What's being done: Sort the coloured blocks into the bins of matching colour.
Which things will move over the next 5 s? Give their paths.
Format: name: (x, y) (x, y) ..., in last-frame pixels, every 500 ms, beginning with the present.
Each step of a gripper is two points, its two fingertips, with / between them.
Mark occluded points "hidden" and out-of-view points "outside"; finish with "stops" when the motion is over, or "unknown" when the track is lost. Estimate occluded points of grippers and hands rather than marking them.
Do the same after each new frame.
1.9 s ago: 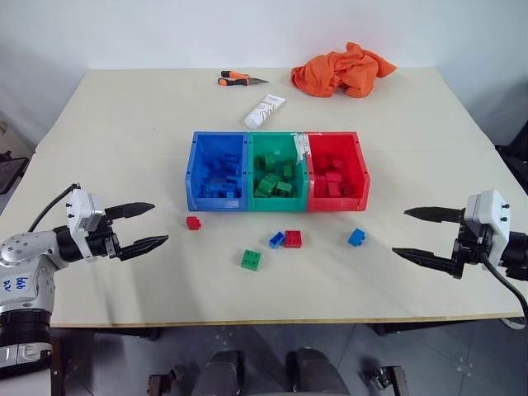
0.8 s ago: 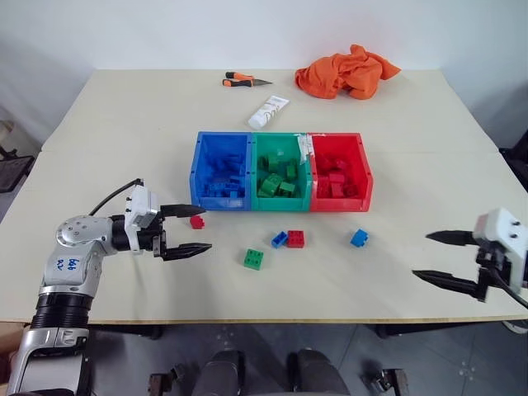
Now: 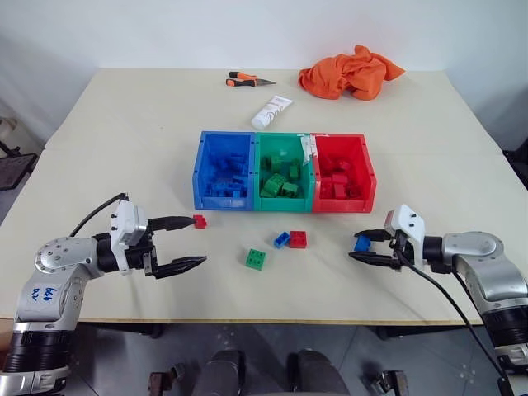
light blue block: (362, 244) (361, 230) (268, 171) (207, 179) (210, 175) (213, 175) (216, 174) (214, 174) (214, 174) (214, 175) (219, 174)
square red block: (298, 239) (295, 239) (292, 238) (289, 238) (290, 239) (291, 238) (295, 239) (294, 237) (323, 205) (344, 164) (352, 166)
left gripper: (196, 220)/(207, 257) (196, 216)/(206, 253) (195, 217)/(207, 252) (194, 218)/(210, 252) (191, 217)/(205, 252) (187, 222)/(198, 257) (193, 223)/(204, 259) (191, 224)/(205, 259) (195, 217)/(207, 252) (202, 214)/(213, 248) (201, 214)/(211, 248)
right gripper: (354, 235)/(348, 254) (353, 222)/(347, 238) (261, 163)/(253, 180) (217, 134)/(197, 163) (266, 167)/(262, 212) (367, 238)/(361, 275) (317, 229)/(309, 262) (292, 222)/(286, 246) (323, 195)/(309, 210) (357, 155)/(337, 181) (359, 211)/(348, 248)

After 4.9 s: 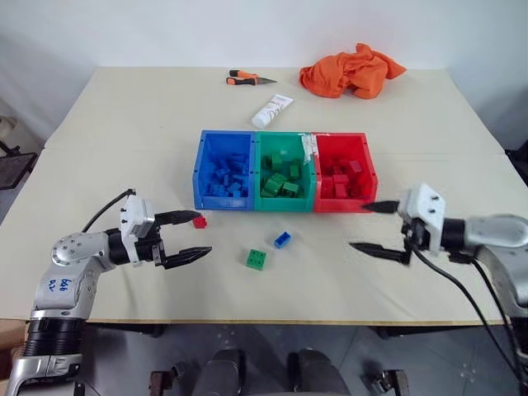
light blue block: (220, 173) (214, 175) (215, 174) (214, 174) (210, 175) (206, 177) (208, 177) (210, 177) (213, 177) stops
square red block: (354, 167) (346, 166) (347, 166) (347, 165) (342, 163) hidden (346, 164) (347, 164) (350, 165) stops
narrow blue block: (282, 240) (276, 239) (277, 239) (278, 222) (252, 177) (221, 161) (221, 165) (224, 165) (228, 166) stops
small red block: (200, 222) (193, 224) (194, 223) (194, 223) (191, 224) (188, 226) (192, 224) (194, 223) (197, 222) stops
left gripper: (201, 215)/(212, 248) (198, 213)/(209, 247) (196, 222)/(209, 257) (195, 225)/(210, 260) (196, 220)/(211, 255) (196, 217)/(212, 251) (192, 218)/(206, 251) (185, 235)/(198, 269) (177, 250)/(192, 286) (205, 246)/(224, 283) (247, 243)/(260, 280)
right gripper: (361, 206)/(349, 243) (347, 228)/(342, 266) (297, 229)/(296, 255) (268, 214)/(266, 233) (241, 170)/(236, 185) (218, 144)/(212, 167) (286, 191)/(282, 221) (343, 231)/(342, 261) (361, 232)/(361, 260) (363, 222)/(362, 250) (361, 227)/(359, 254)

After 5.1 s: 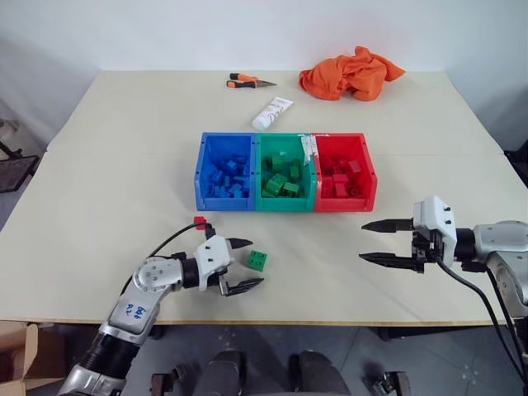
square green block: (257, 261) (259, 260) (284, 200) hidden (273, 170) (274, 170) (272, 170) (271, 170) (271, 170) (271, 170) hidden
small red block: (200, 223) (203, 222) hidden hidden (203, 221) (204, 222) (204, 224) (219, 233) (229, 238) (250, 228) (302, 204)
left gripper: (253, 243)/(265, 279) (266, 248)/(273, 269) (289, 182)/(298, 206) (278, 169)/(299, 199) (215, 229)/(232, 256) (185, 213)/(206, 234) (203, 218)/(216, 232) (234, 219)/(242, 231) (244, 224)/(251, 235) (258, 221)/(266, 232) (308, 199)/(319, 209)
right gripper: (361, 228)/(358, 255) (366, 226)/(361, 253) (371, 223)/(364, 251) (371, 221)/(363, 249) (366, 217)/(360, 245) (361, 213)/(356, 240) (366, 216)/(360, 244) (370, 217)/(363, 244) (373, 216)/(364, 243) (378, 214)/(369, 241) (391, 209)/(379, 235)

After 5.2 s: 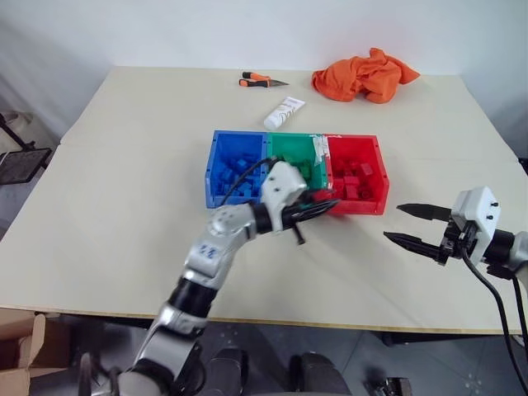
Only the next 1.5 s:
small red block: (323, 195) (342, 178) (339, 172) (340, 170)
left gripper: (328, 190)/(340, 200) (323, 187)/(337, 206) (295, 198)/(308, 227) (259, 207)/(271, 238)
right gripper: (396, 207)/(383, 233) (399, 204)/(385, 230) (398, 200)/(383, 226) (393, 195)/(380, 220)

